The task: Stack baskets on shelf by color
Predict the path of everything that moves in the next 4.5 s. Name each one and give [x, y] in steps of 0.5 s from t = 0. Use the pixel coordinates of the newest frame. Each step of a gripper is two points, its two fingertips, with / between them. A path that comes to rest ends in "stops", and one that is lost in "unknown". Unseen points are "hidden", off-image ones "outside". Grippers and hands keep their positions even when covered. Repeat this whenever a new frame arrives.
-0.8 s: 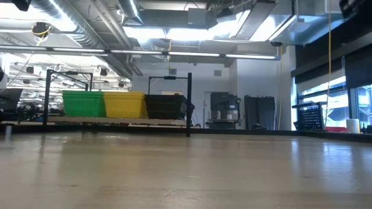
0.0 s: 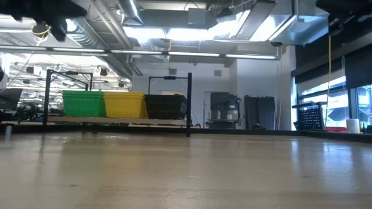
robot's left gripper: [85, 8]/[85, 8] [98, 32]/[98, 32] [93, 33]/[93, 33] stops
robot's right gripper: [319, 3]/[319, 3] [301, 25]/[301, 25] [297, 39]/[297, 39] [297, 46]/[297, 46] stops

